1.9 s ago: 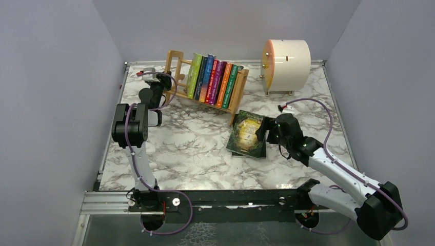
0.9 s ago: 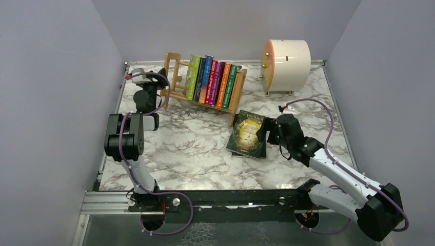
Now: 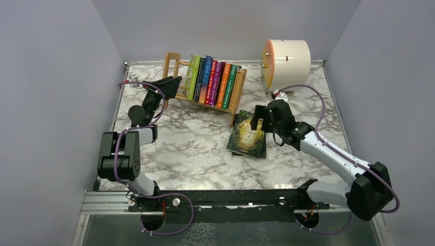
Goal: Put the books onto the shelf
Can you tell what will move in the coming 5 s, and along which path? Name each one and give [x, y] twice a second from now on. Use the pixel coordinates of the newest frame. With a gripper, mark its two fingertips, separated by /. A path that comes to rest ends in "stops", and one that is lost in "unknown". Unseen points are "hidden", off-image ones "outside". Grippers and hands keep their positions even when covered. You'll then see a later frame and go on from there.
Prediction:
dark green book with yellow oval: [247, 134] [247, 134] [247, 134] [248, 135] [249, 138] [250, 144] [251, 149] stops
black book with gold moon: [249, 136] [249, 136] [249, 136] [249, 136] [249, 138] [250, 143] [251, 148] stops
robot's left gripper: [172, 75]/[180, 75] [188, 84]/[201, 87] [194, 105]/[211, 105] [198, 118]/[218, 119] [199, 121]/[218, 122] [201, 126]/[221, 128] [213, 134]/[230, 137] [221, 143]/[237, 145] [226, 146]/[243, 149] stops
robot's right gripper: [252, 122]/[270, 123] [250, 107]/[268, 108] [245, 107]/[262, 107] [244, 108]/[260, 108] [245, 113]/[261, 113] [247, 119]/[262, 118] [249, 121]/[265, 121] [261, 116]/[278, 118] [261, 142]/[277, 144] [261, 145]/[277, 149] [267, 144]/[283, 151]

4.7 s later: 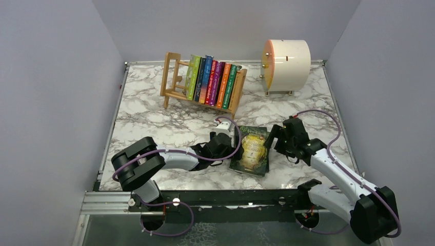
dark green book with yellow oval: [251, 150] [251, 150] [251, 150] [251, 150] [249, 150] [245, 150] [243, 149] [237, 149] [238, 147] [240, 146] [241, 146]
robot's right gripper: [265, 144]/[281, 150] [261, 141]/[277, 146] [255, 140]/[270, 145] [258, 142]/[273, 148] [256, 146]/[270, 151] [250, 145]/[263, 149] [247, 146]/[260, 149] [240, 146]/[252, 147] stops

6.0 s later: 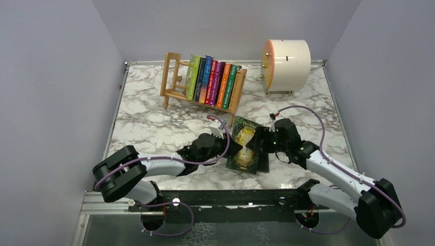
robot's right gripper: [246, 145]/[260, 145] [247, 145]/[260, 145] [248, 145]/[262, 146] [246, 147]/[260, 148] [245, 148]/[259, 151] [244, 149]/[258, 153] [243, 147]/[256, 151] [243, 145]/[257, 149] [244, 143]/[257, 146] [243, 140]/[257, 143] [244, 132]/[258, 134]

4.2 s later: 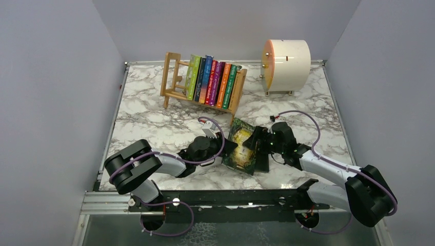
dark green book with yellow oval: [242, 146] [243, 144] [247, 143] [250, 144] [245, 140] [242, 135] [239, 122] [226, 90] [196, 60] [178, 57] [182, 62]
robot's left gripper: [235, 144]/[238, 145] [236, 144]/[238, 145] [241, 147]/[243, 147] [247, 155]/[248, 155] [240, 151]/[241, 151] [235, 146]/[236, 147] [237, 132]/[239, 132] [222, 101]/[224, 102] [186, 72]/[189, 72] [173, 69]/[175, 69] [179, 72]/[181, 72]
robot's right gripper: [244, 143]/[257, 145] [244, 137]/[257, 139] [245, 129]/[259, 130] [248, 125]/[261, 126] [249, 130]/[262, 132] [252, 134]/[265, 136] [259, 132]/[274, 136] [259, 134]/[275, 137] [258, 135]/[273, 138] [257, 136]/[272, 138] [255, 139]/[271, 142]

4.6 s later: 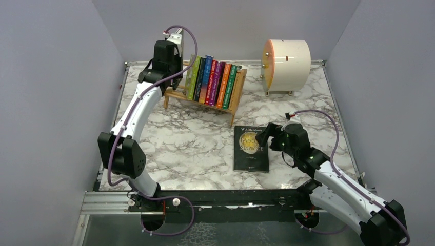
dark green book with yellow oval: [179, 58] [183, 63] [184, 66] [184, 68] [184, 69] [185, 69] [188, 71] stops
robot's left gripper: [174, 69]/[176, 69] [179, 73]/[182, 73] [179, 72]/[181, 72] [178, 77]/[180, 77] [179, 78]/[181, 79] [181, 78]/[183, 79] [185, 80]/[190, 81] [183, 81]/[190, 83] [176, 71]/[185, 72] [200, 90]/[211, 93] [213, 121]/[224, 123]

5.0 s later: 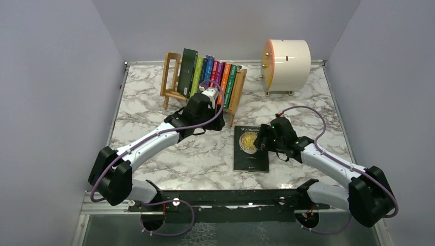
robot's left gripper: [213, 121]/[224, 123] [221, 136]/[231, 137] [228, 141]/[237, 143] [234, 144]/[243, 146] stops
robot's right gripper: [255, 143]/[271, 146] [254, 142]/[269, 146] [253, 140]/[267, 144] [254, 142]/[268, 146] [255, 146]/[270, 151] [255, 144]/[268, 148] [255, 143]/[268, 146] [253, 143]/[265, 146] [249, 146]/[261, 148] [249, 147]/[260, 148] [248, 148]/[256, 150]

